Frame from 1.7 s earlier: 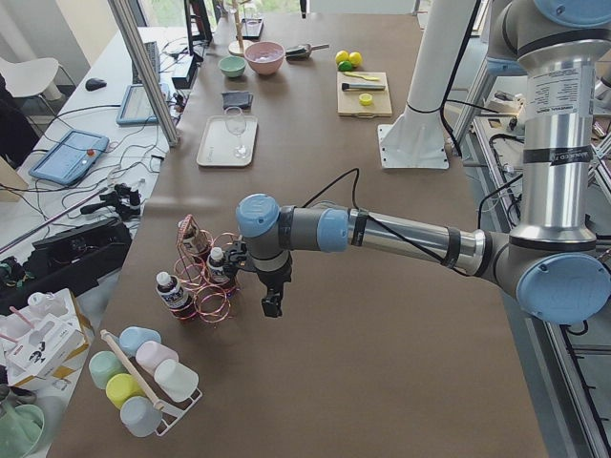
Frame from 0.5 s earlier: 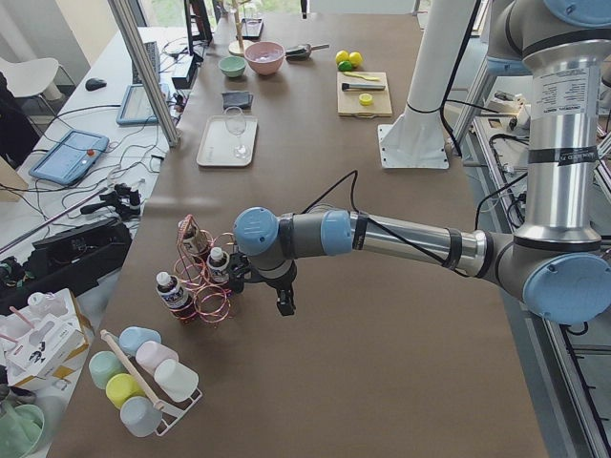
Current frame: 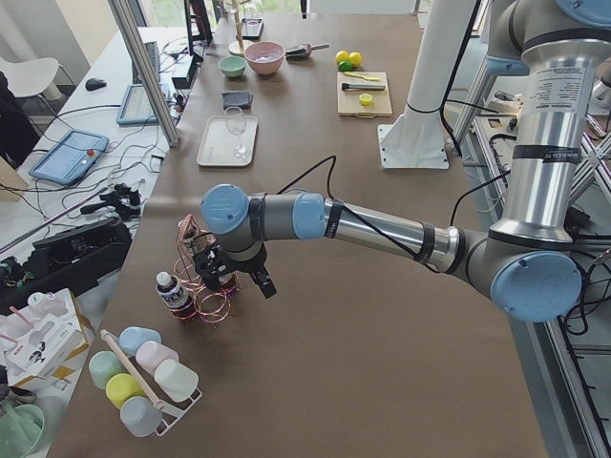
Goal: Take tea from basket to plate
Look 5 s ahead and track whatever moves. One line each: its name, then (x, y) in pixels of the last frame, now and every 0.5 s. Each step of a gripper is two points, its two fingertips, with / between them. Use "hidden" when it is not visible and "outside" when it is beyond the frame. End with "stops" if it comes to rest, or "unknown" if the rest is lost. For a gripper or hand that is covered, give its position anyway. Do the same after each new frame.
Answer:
copper wire bottle basket: (209, 274) (209, 274) (209, 274) (209, 274) (209, 274) (209, 274) (209, 274) (220, 249) (232, 221) (249, 185) (268, 150)
tea bottle with white cap: (197, 244) (197, 244) (197, 244) (197, 244) (197, 244) (197, 244) (197, 244) (204, 220) (213, 192) (231, 160) (251, 130)
tea bottle with white cap: (177, 297) (177, 297) (177, 297) (177, 297) (177, 297) (177, 297) (177, 297) (190, 272) (206, 244) (228, 208) (251, 172)
tea bottle with white cap: (222, 272) (222, 272) (222, 272) (222, 272) (222, 272) (222, 272) (222, 272) (232, 246) (243, 215) (260, 180) (279, 147)
robot's left gripper: (267, 291)/(251, 263) (245, 264)/(219, 242) (216, 254)/(186, 237) (194, 255)/(161, 243) (198, 248)/(163, 243) (204, 240)/(171, 237) (199, 240)/(186, 239) (198, 235)/(191, 235) (213, 183)/(206, 183) (239, 136)/(232, 136) (262, 102)/(255, 103)

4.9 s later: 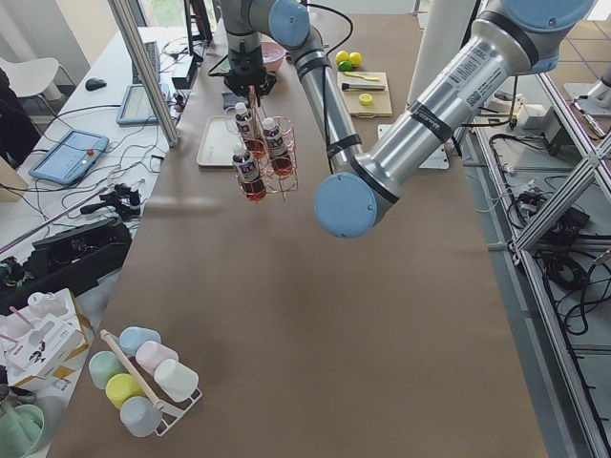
copper wire bottle basket: (265, 151) (282, 141) (298, 132) (309, 127) (309, 130) (308, 129) (307, 127) stops
tea bottle with white cap: (249, 131) (266, 122) (284, 114) (295, 109) (297, 114) (296, 114) (294, 112) stops
tea bottle with white cap: (248, 174) (266, 162) (283, 151) (295, 144) (296, 148) (295, 147) (294, 143) stops
tea bottle with white cap: (277, 148) (293, 138) (309, 129) (320, 124) (320, 128) (319, 127) (317, 124) (315, 122) stops
robot's left gripper: (258, 106)/(252, 107) (284, 84)/(278, 85) (304, 82)/(298, 82) (309, 89)/(304, 89) (309, 93)/(304, 94) (306, 87)/(301, 87) stops
robot's right gripper: (307, 23)/(308, 15) (307, 24)/(308, 15) (306, 24)/(307, 16) (306, 24)/(307, 16) (305, 26)/(305, 17) (303, 27)/(301, 19) (299, 28)/(295, 20) (296, 32)/(289, 24) (297, 37)/(287, 30) (303, 47)/(290, 42) (302, 50)/(287, 46)

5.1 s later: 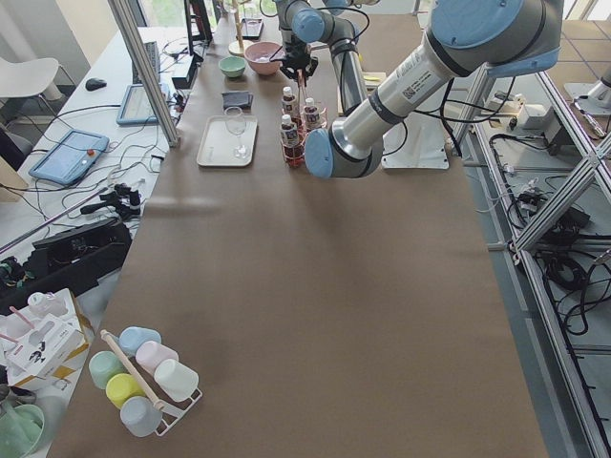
robot's right gripper: (302, 52)/(287, 48) (311, 71)/(294, 67) (310, 78)/(292, 74) (300, 85)/(283, 78) (295, 89)/(279, 82) (296, 92)/(282, 86) (298, 94)/(284, 89) (296, 95)/(286, 91) (296, 95)/(285, 91) stops

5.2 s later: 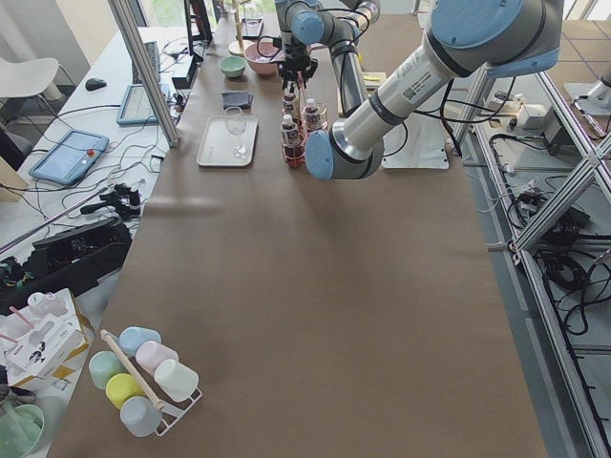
tea bottle with white cap: (291, 111) (292, 108) (294, 105) (295, 102) (291, 95) (288, 87) (283, 78) (263, 75) (243, 73) (232, 83) (223, 92)
robot's right gripper: (291, 96)/(285, 93) (294, 93)/(288, 91) (298, 90)/(291, 88) (296, 84)/(290, 81) (292, 74)/(285, 72) (287, 62)/(281, 60) (282, 50)/(275, 49) (267, 43)/(261, 41) (241, 50)/(235, 48) (223, 62)/(218, 59) (220, 71)/(215, 68)

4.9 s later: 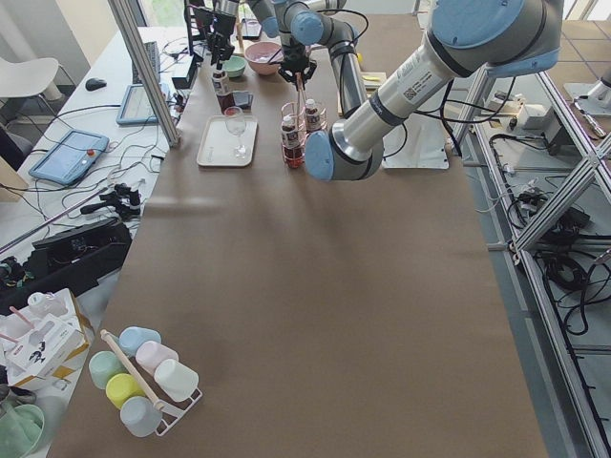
copper wire bottle basket: (304, 125) (291, 125) (287, 149) (286, 184) (286, 220) (270, 236) (258, 250) (247, 264) (234, 273) (223, 280) (224, 279)
tea bottle with white cap: (223, 92) (224, 95) (224, 92) (224, 85) (223, 78) (223, 80) (226, 91) (228, 102) (229, 107) stops
tea bottle with white cap: (291, 141) (278, 143) (270, 167) (264, 203) (258, 239) (240, 252) (227, 268) (218, 286) (204, 295) (193, 302) (195, 302)
tea bottle with white cap: (313, 123) (302, 123) (297, 146) (296, 180) (294, 214) (280, 231) (267, 246) (257, 260) (243, 267) (232, 273) (233, 273)
robot's left gripper: (303, 90)/(298, 90) (294, 85)/(288, 86) (287, 99)/(281, 99) (272, 140)/(265, 140) (272, 182)/(265, 182) (266, 200)/(260, 199) (256, 218)/(250, 218) (234, 237)/(227, 237) (215, 247)/(208, 247) (210, 248)/(203, 247) (209, 248)/(202, 248)
robot's right gripper: (220, 70)/(215, 67) (222, 77)/(217, 73) (223, 60)/(219, 57) (225, 38)/(220, 35) (222, 39)/(217, 37) (220, 52)/(216, 49) (224, 74)/(220, 71) (223, 84)/(220, 80) (226, 93)/(222, 89) (230, 93)/(225, 89) (239, 88)/(229, 80)

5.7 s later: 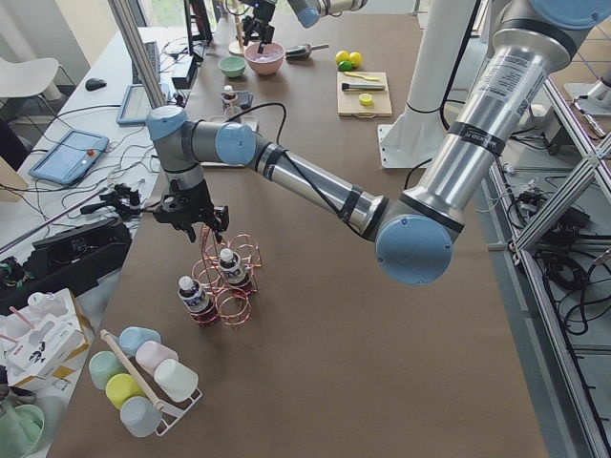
robot's left gripper: (219, 242)/(196, 241) (236, 228)/(202, 225) (248, 215)/(214, 206) (262, 221)/(235, 205) (276, 247)/(257, 226) (288, 293)/(274, 267) (288, 316)/(280, 287) (283, 330)/(279, 298) stops
robot's right gripper: (260, 55)/(247, 48) (281, 29)/(272, 24) (295, 21)/(292, 14) (307, 10)/(308, 2) stops

